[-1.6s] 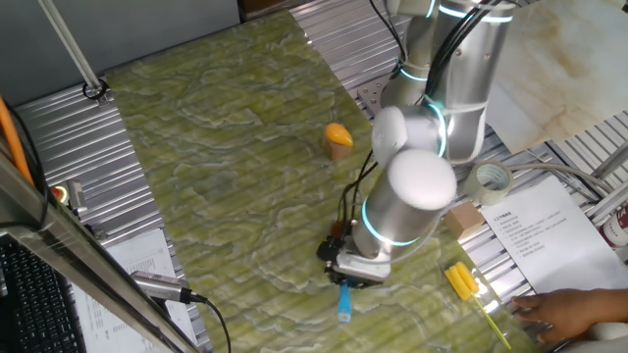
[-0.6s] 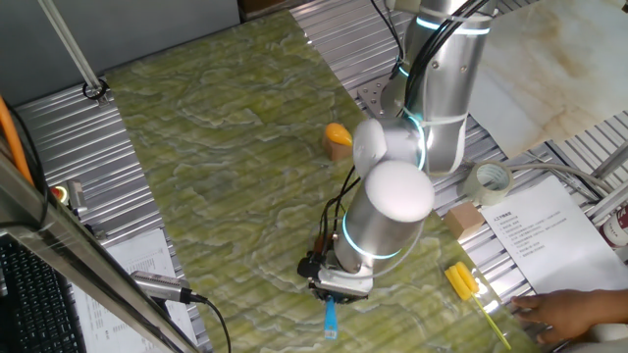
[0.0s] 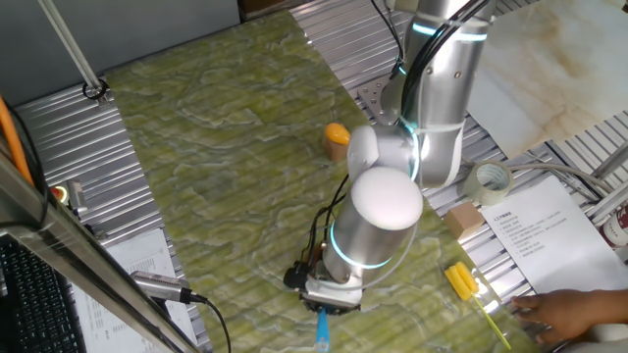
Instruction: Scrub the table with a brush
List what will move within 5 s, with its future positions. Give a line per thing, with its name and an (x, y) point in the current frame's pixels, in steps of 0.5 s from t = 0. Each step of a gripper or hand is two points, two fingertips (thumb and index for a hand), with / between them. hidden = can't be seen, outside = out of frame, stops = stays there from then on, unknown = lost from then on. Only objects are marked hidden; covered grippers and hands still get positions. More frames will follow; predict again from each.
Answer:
blue-handled brush with brown bristles: (323, 293) (325, 286) (327, 279) (330, 273) (339, 263) (342, 261) (344, 253) (345, 244) (347, 242) (347, 252) (347, 261)
gripper: (323, 316)/(317, 315) (321, 317)/(315, 316) (327, 304)/(321, 303) (338, 288)/(332, 288) (346, 279)/(341, 279) (347, 281)/(341, 280) (347, 280)/(342, 279) (349, 263)/(344, 263) (349, 260)/(344, 259) (348, 282)/(342, 281) (349, 287)/(343, 286)

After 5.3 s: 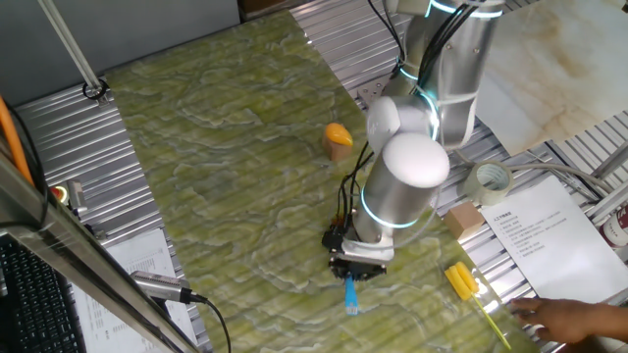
blue-handled brush with brown bristles: (347, 261) (349, 255) (348, 263) (349, 274) (349, 280) (344, 280) (340, 281) (338, 290) stops
hand on the left: outside outside outside outside outside outside outside (380, 351)/(391, 344) (352, 333)/(376, 328) (351, 325)/(372, 323) (352, 323)/(372, 319)
gripper: (350, 278)/(345, 277) (352, 268)/(347, 267) (351, 288)/(345, 287) (350, 303)/(345, 301) (351, 300)/(345, 299) (351, 297)/(345, 298) (352, 296)/(347, 298) (351, 292)/(345, 297) (347, 270)/(323, 285) (332, 248)/(302, 257) (316, 243)/(306, 242)

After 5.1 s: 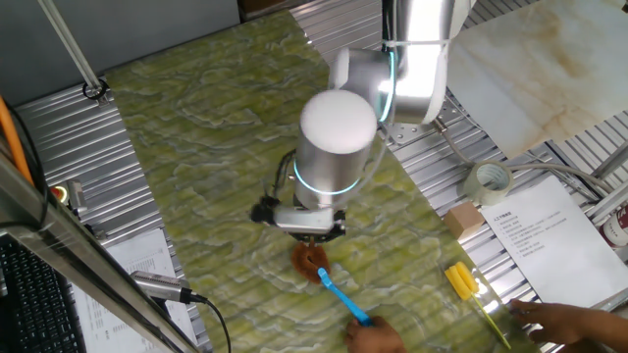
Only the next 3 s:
hand on the left: (352, 323)/(372, 318) (353, 322)/(372, 319) (353, 323)/(375, 321) (355, 329)/(386, 327) outside outside outside
gripper: (319, 243)/(304, 242) (310, 238)/(310, 238) (286, 215)/(286, 215) (253, 187)/(253, 187) (250, 185)/(250, 185) (249, 183)/(249, 183) (239, 173)/(239, 173)

